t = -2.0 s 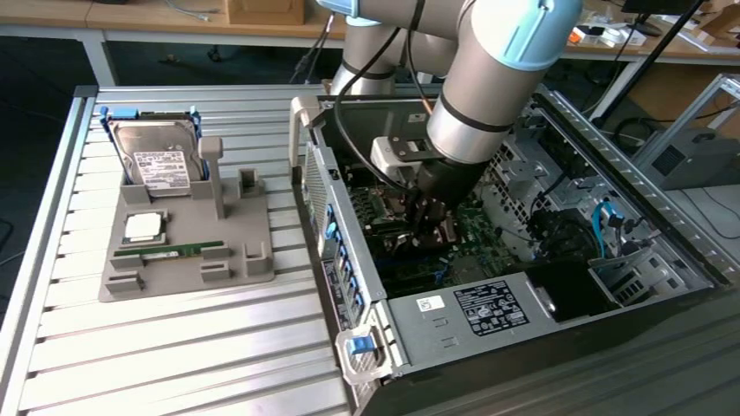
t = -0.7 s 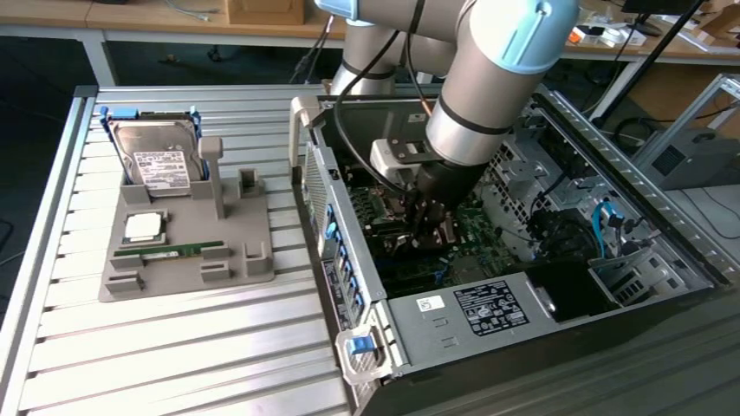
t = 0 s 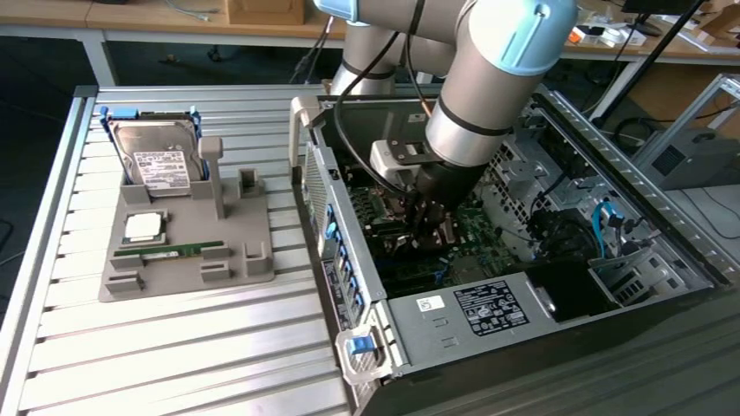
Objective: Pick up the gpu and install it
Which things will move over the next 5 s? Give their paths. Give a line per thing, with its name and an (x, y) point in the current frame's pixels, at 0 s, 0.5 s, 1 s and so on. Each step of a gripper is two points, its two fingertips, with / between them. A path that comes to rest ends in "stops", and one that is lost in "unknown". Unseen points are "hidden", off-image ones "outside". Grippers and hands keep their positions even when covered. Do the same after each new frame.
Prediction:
gripper: (404, 240)/(408, 250) (404, 240)/(408, 251) (404, 240)/(408, 251) (402, 236)/(410, 255) (406, 225)/(414, 243) (409, 221)/(412, 226) (416, 223)/(416, 223) (430, 222)/(430, 223) (438, 222)/(438, 222) stops

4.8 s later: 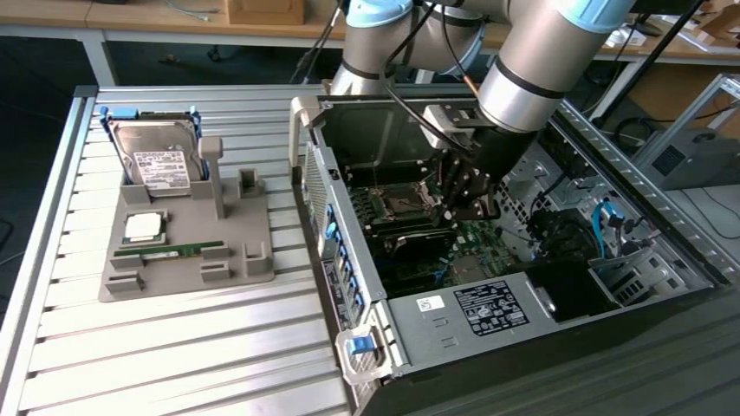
gripper: (439, 222)/(440, 222) (439, 222)/(440, 222) (432, 223)/(432, 223) (413, 227)/(413, 228) (397, 230)/(397, 230) (391, 231)/(392, 231) (387, 232)/(387, 233) (385, 233)/(385, 233) (385, 235)/(385, 235) (382, 231)/(382, 231) (377, 232)/(377, 232)

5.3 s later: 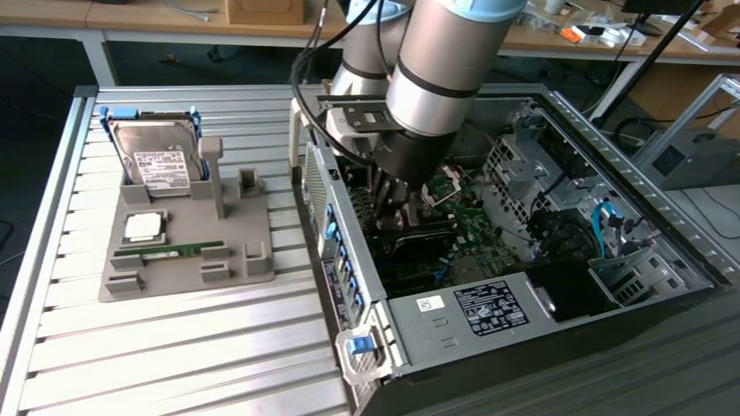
gripper: (373, 231)/(373, 231) (364, 232)/(364, 232) (357, 233)/(357, 233) (354, 233)/(354, 234) (353, 234)/(353, 234) (353, 235)/(354, 235) (359, 235)/(360, 235) (369, 235)/(369, 235) (377, 235)/(377, 236) stops

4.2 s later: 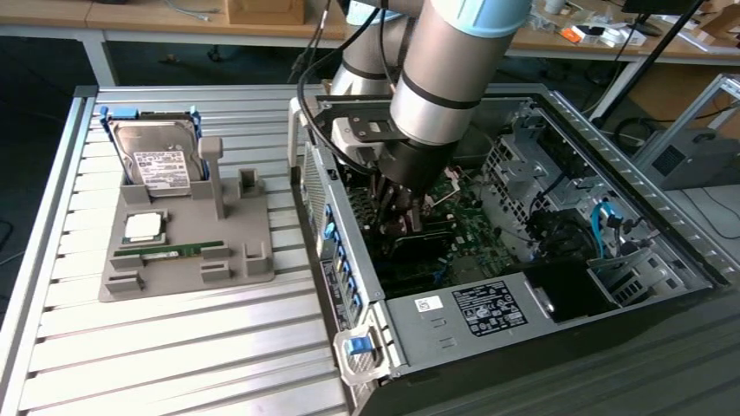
gripper: (378, 235)/(378, 236) (379, 236)/(379, 237) (379, 238)/(379, 238) (378, 239)/(379, 240) (378, 240)/(378, 241) (379, 239)/(379, 240) (379, 241)/(379, 242) (382, 235)/(382, 235) (383, 238)/(383, 238) (383, 246)/(384, 247) (382, 250)/(382, 251)

